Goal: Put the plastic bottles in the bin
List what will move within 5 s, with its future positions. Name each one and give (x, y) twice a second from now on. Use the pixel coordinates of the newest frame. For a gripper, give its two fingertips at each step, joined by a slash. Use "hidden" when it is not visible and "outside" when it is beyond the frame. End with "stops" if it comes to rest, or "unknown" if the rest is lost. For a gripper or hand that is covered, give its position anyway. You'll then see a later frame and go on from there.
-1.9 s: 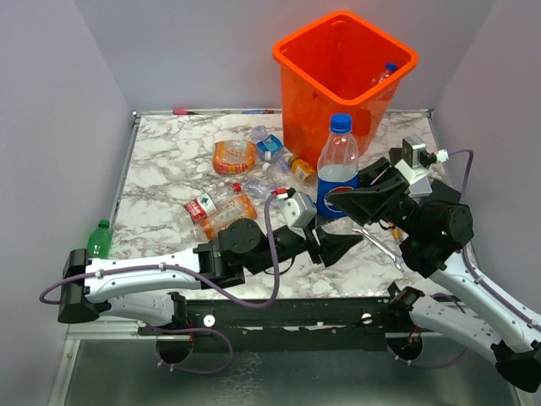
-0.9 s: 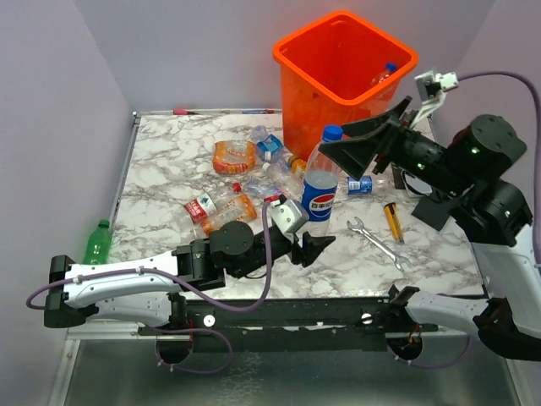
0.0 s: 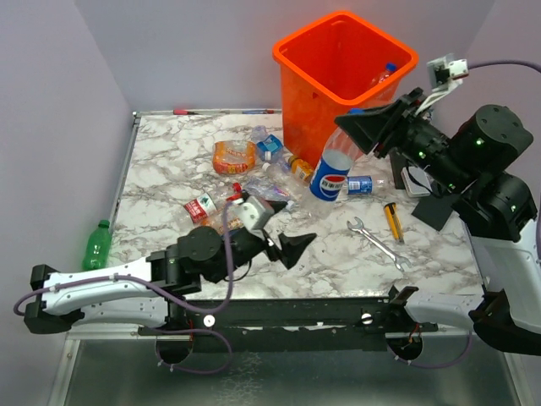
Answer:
robot's left gripper: (287, 204)/(315, 232) (209, 206)/(240, 215) (210, 222)/(241, 229) (182, 216)/(215, 213) (177, 199)/(213, 192) (126, 221)/(154, 208) (114, 223)/(140, 220) (105, 233)/(133, 231) (106, 215)/(134, 202) (171, 198)/(200, 195) (168, 194)/(197, 189)
robot's right gripper: (340, 115)/(348, 111) (406, 0)/(421, 3) outside/(413, 7) (362, 10)/(397, 19) (286, 169)/(307, 163) (296, 215)/(311, 211) (312, 237)/(321, 229) (312, 248)/(322, 241) (312, 250)/(322, 242) (326, 228)/(339, 215) (324, 208)/(351, 209)

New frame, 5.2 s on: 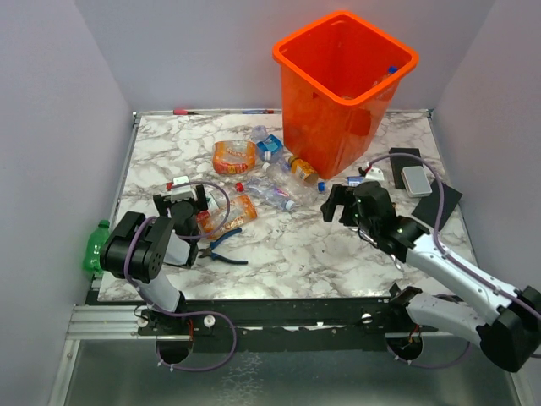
green plastic bottle: (97, 248) (97, 248) (97, 248) (97, 248) (97, 248) (97, 248) (97, 248) (97, 248) (97, 243) hidden (177, 152)
robot's left gripper: (165, 196)/(193, 189) (164, 196)/(192, 188) (164, 196)/(191, 188) (166, 195)/(193, 188) (141, 159)/(175, 160) (98, 234)/(131, 239) (93, 248)/(125, 252) (89, 244)/(115, 248) (95, 240)/(107, 241) (103, 189)/(117, 193) (167, 148)/(176, 158)
robot's right gripper: (324, 206)/(352, 208) (316, 196)/(342, 199) (302, 209)/(327, 212) (291, 204)/(318, 207) (294, 208)/(321, 210) (298, 219)/(324, 220) (298, 218)/(323, 219) (296, 218)/(321, 220) (297, 219)/(322, 221) (281, 224)/(303, 220) (264, 167)/(279, 154)

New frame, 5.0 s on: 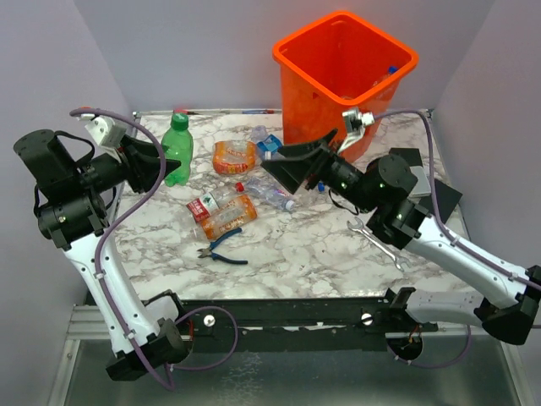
green plastic bottle: (177, 151) (182, 156) (185, 160) (220, 157) (302, 144) (302, 160) (282, 176) (258, 176) (252, 162) (252, 161) (276, 123)
robot's left gripper: (168, 148)/(177, 159) (177, 153)/(184, 165) (179, 157)/(186, 168) (149, 122)/(179, 146) (213, 93)/(233, 106) (253, 130)/(265, 142) (238, 142)/(249, 161) (251, 149)/(256, 173) (255, 164)/(257, 176) (256, 164)/(258, 176) (230, 152)/(251, 168)
robot's right gripper: (262, 162)/(277, 148) (195, 151)/(214, 133) (175, 136)/(189, 123) (197, 138)/(204, 133) (309, 109)/(318, 106) (309, 135)/(318, 133) (282, 142)/(289, 140) (255, 143)/(262, 140) (248, 129)/(254, 126) (247, 130)/(252, 128) (339, 37)/(349, 40)

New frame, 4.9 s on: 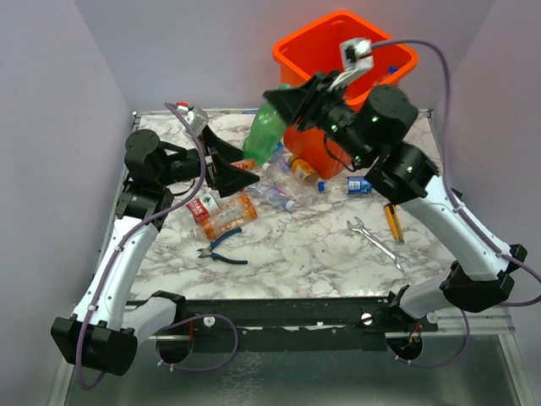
green plastic bottle: (267, 129) (314, 102) (341, 98) hidden hidden hidden hidden hidden hidden hidden hidden
clear bottle with white cap: (290, 184) (290, 184) (290, 184) (290, 184) (290, 184) (290, 184) (290, 184) (290, 184) (290, 185) (298, 181) (304, 182)
clear bottle with red label: (210, 205) (210, 205) (210, 205) (207, 196) (205, 189) stops
robot's left gripper: (247, 153)/(258, 174) (187, 171)/(218, 185) (179, 195)/(208, 204) (181, 195)/(209, 198) (179, 190)/(207, 192) (177, 187)/(205, 187) (177, 188)/(205, 188) (177, 188)/(205, 188) (177, 188)/(205, 188) (177, 188)/(205, 188) (153, 177)/(181, 166)
robot's right gripper: (272, 89)/(281, 87) (357, 27)/(368, 30) (329, 49)/(363, 56) (366, 64)/(402, 74) (348, 178)/(377, 188) (333, 186)/(361, 192) (320, 172)/(346, 176) (296, 193)/(318, 192) (299, 194)/(307, 193) (313, 192)/(321, 191) (321, 202)/(329, 201)

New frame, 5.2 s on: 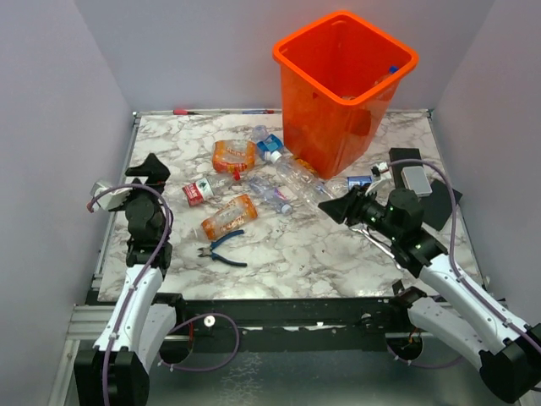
clear bottle with white cap: (304, 184) (307, 187) (310, 182) (312, 184) (305, 178) (290, 184) (278, 186) (285, 212) (285, 217) (294, 206) (338, 126)
robot's left gripper: (138, 176)/(153, 154) (257, 193)/(272, 194) (289, 198)/(304, 204) (301, 189)/(310, 200) (303, 178)/(310, 194) (318, 194)/(321, 200) (297, 190)/(304, 199) (295, 220)/(303, 230) (294, 226)/(301, 236) (292, 227)/(302, 240) (244, 197)/(268, 214)
robot's right gripper: (321, 204)/(327, 202) (322, 213)/(324, 211) (322, 211)/(323, 208) (326, 208)/(327, 204) (317, 205)/(318, 203) (311, 220)/(311, 212) (347, 192)/(362, 183) (327, 177)/(346, 162) (293, 181)/(305, 169) (282, 186)/(285, 183) (389, 69)/(400, 69)

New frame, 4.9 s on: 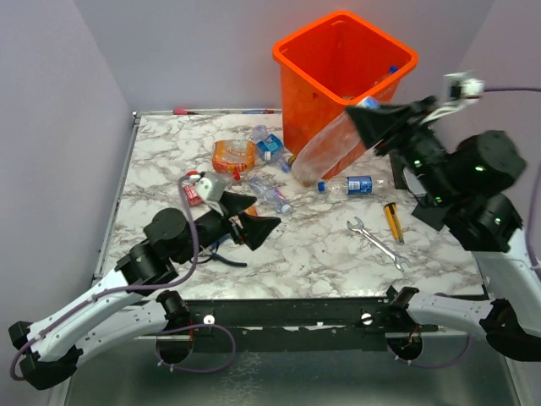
clear bottle with white cap: (333, 145) (358, 50) (343, 73) (336, 85) stops
water bottle with blue label and cap: (354, 185) (354, 185) (354, 185) (354, 185) (354, 185) (350, 190) (328, 214) (313, 229) (315, 230) (314, 226) (307, 224)
robot's left gripper: (257, 199)/(280, 218) (224, 203)/(248, 212) (201, 211)/(226, 209) (223, 229)/(250, 225) (239, 236)/(262, 231) (239, 239)/(261, 233) (245, 236)/(270, 232) (247, 236)/(271, 233) (245, 240)/(268, 236) (244, 238)/(267, 235) (260, 210)/(275, 213)
robot's right gripper: (348, 105)/(357, 102) (380, 8)/(393, 12) (349, 40)/(383, 48) (353, 174)/(378, 180) (388, 169)/(402, 184) (375, 164)/(386, 176) (361, 185)/(374, 200) (319, 209)/(341, 214) (301, 238)/(325, 241) (307, 245)/(317, 245) (298, 235)/(302, 228)

